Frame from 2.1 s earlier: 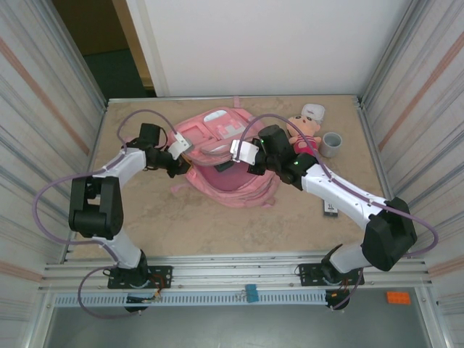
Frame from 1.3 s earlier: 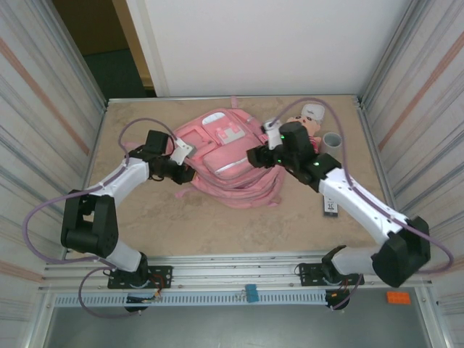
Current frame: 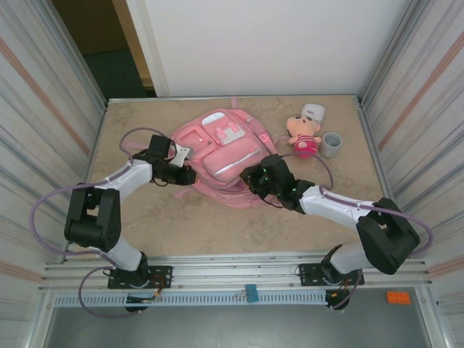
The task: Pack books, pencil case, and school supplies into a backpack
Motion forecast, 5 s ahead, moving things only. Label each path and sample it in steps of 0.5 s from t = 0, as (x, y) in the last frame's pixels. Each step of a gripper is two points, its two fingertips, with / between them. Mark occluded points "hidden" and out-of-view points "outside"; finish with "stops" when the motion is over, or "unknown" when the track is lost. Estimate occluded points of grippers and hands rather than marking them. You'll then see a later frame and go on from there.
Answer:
pink backpack: (225, 157) (224, 157) (223, 157) (220, 157) (217, 158) (217, 159) (219, 159) (218, 159) stops
robot's left gripper: (196, 178)/(197, 178) (196, 179)/(199, 179) (196, 178)/(197, 178) (211, 187)/(211, 187) (230, 199)/(234, 205) (210, 174)/(214, 197) (213, 180)/(213, 194) (215, 169)/(217, 192) (222, 178)/(222, 185) (217, 166)/(218, 167) (217, 166)/(217, 167)
robot's right gripper: (241, 174)/(243, 177) (242, 173)/(243, 174) (244, 173)/(245, 173) (243, 171)/(243, 171) (241, 168)/(241, 168) (245, 162)/(245, 162) (245, 164)/(249, 166) (250, 176)/(257, 176) (250, 175)/(257, 175) (239, 187)/(249, 184) (229, 186)/(238, 181)

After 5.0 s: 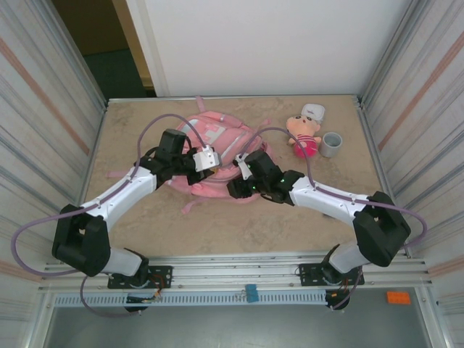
robot's left gripper: (217, 166)/(217, 167) (217, 164)/(218, 165) (217, 165)/(217, 166) (197, 155)/(207, 164) (178, 179)/(188, 173) (180, 158)/(189, 151) (189, 184)/(195, 175) (195, 178)/(196, 177) (185, 176)/(186, 175) stops
robot's right gripper: (229, 186)/(238, 181) (239, 178)/(240, 178) (240, 182)/(240, 182) (232, 187)/(233, 187) (221, 194)/(222, 194) (202, 191)/(203, 191) (197, 190)/(198, 190) (197, 192)/(198, 192) (217, 190)/(218, 190) stops

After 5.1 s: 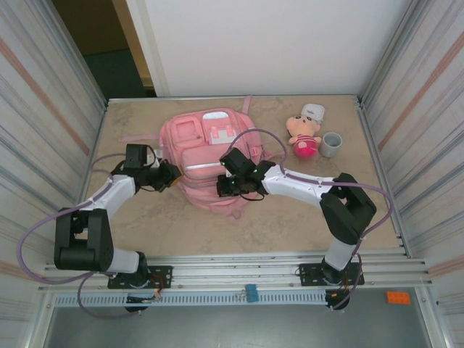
pink backpack: (211, 159) (204, 162) (205, 162) (204, 162) (204, 162) (203, 162) (202, 162) (202, 162) (202, 163) (203, 165) (205, 167)
robot's left gripper: (181, 175)/(182, 173) (160, 166)/(163, 163) (152, 152)/(163, 151) (189, 179)/(194, 195) (192, 175)/(193, 179) (188, 175)/(188, 176) (184, 170)/(187, 181) (199, 162)/(204, 180) (211, 170)/(215, 182) (212, 176)/(212, 176) (205, 181)/(205, 181)
robot's right gripper: (220, 188)/(221, 188) (210, 183)/(210, 183) (207, 181)/(208, 181) (204, 180)/(205, 180) (202, 182)/(202, 182) (219, 178)/(219, 178) (227, 177)/(228, 177) (224, 180)/(225, 180) (223, 180)/(224, 180) (230, 176)/(230, 176) (238, 164)/(239, 164)

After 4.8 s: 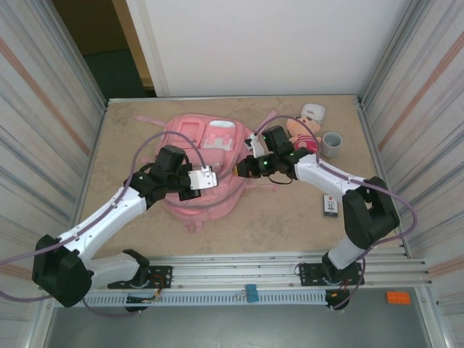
robot's left gripper: (207, 180)/(207, 181) (203, 181)/(204, 184) (194, 173)/(199, 191) (194, 177)/(197, 185) (195, 167)/(197, 173) (186, 165)/(189, 184) (190, 167)/(190, 183) (190, 171)/(190, 172) stops
robot's right gripper: (236, 171)/(236, 171) (238, 159)/(242, 159) (238, 164)/(247, 163) (234, 165)/(244, 163) (232, 167)/(243, 162) (231, 168)/(241, 161) (233, 167)/(242, 160) (232, 174)/(239, 164) (226, 178)/(230, 166) (226, 176)/(229, 164) (226, 172)/(229, 160)

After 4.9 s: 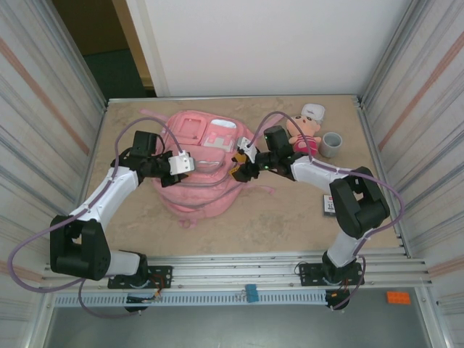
robot's left gripper: (191, 170)/(191, 171) (191, 170)/(191, 170) (192, 169)/(192, 170) (192, 168)/(192, 168) (192, 167)/(193, 168) (193, 167)/(193, 168) (192, 166)/(192, 167) (191, 167)/(191, 167) (193, 167)/(193, 168) (200, 168)/(201, 169) (211, 174)/(211, 174)
robot's right gripper: (229, 172)/(232, 159) (222, 171)/(224, 164) (222, 169)/(224, 165) (223, 164)/(223, 164) (226, 167)/(228, 161) (224, 162)/(227, 153) (226, 164)/(226, 164) (223, 173)/(224, 170) (219, 173)/(221, 167) (223, 172)/(223, 172) (222, 179)/(223, 179)

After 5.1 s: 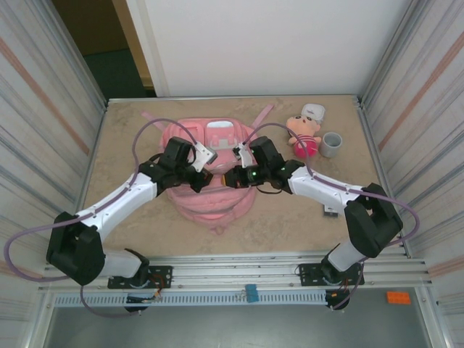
pink backpack: (210, 170) (212, 171) (213, 172) (213, 172) (209, 172) (204, 171) stops
robot's left gripper: (213, 175)/(213, 176) (218, 178)/(219, 178) (219, 180)/(219, 181) (218, 182)/(218, 182) (202, 175)/(206, 178) (192, 183)/(203, 187) (194, 195)/(207, 197) (191, 189)/(206, 194) (200, 192)/(207, 196) (186, 190)/(203, 196) (193, 190)/(206, 194)
robot's right gripper: (222, 181)/(222, 181) (222, 180)/(231, 181) (232, 168)/(239, 172) (235, 166)/(236, 168) (224, 167)/(224, 167) (213, 172)/(214, 172) (208, 175)/(209, 175) stops

